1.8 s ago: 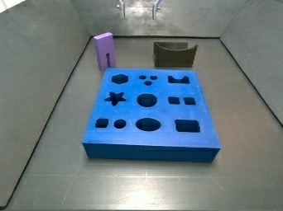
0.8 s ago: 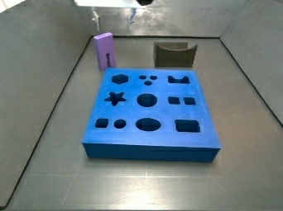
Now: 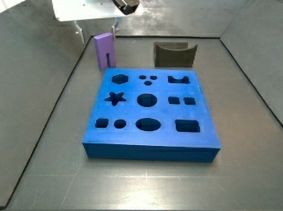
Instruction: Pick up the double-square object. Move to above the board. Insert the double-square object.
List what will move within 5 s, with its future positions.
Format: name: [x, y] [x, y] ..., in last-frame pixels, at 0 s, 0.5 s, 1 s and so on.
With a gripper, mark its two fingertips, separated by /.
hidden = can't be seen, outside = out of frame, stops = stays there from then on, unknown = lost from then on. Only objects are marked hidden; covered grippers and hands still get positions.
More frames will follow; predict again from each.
purple double-square block: [105, 52] [105, 52] [105, 52] [105, 52] [102, 53] [102, 52] [104, 50] [103, 47] [104, 31] [104, 15] [104, 0]
gripper: [113, 41]/[87, 44] [109, 43]/[83, 48] [111, 41]/[86, 48] [113, 42]/[90, 51] [106, 46]/[96, 50] [107, 46]/[96, 49] [109, 43]/[98, 47] [108, 42]/[97, 45] [110, 26]/[98, 28] [111, 6]/[98, 7] outside

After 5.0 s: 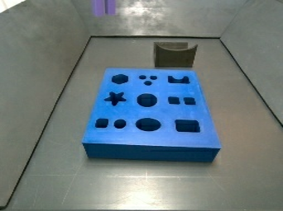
purple double-square block: [104, 0] hidden hidden hidden [150, 0] [161, 0] [180, 5] [184, 34] [183, 54] [188, 69] [187, 76]
gripper: outside outside outside outside outside outside outside [196, 26]/[173, 28] [194, 44]/[172, 45] [198, 62]/[178, 63] [196, 71]/[177, 72]

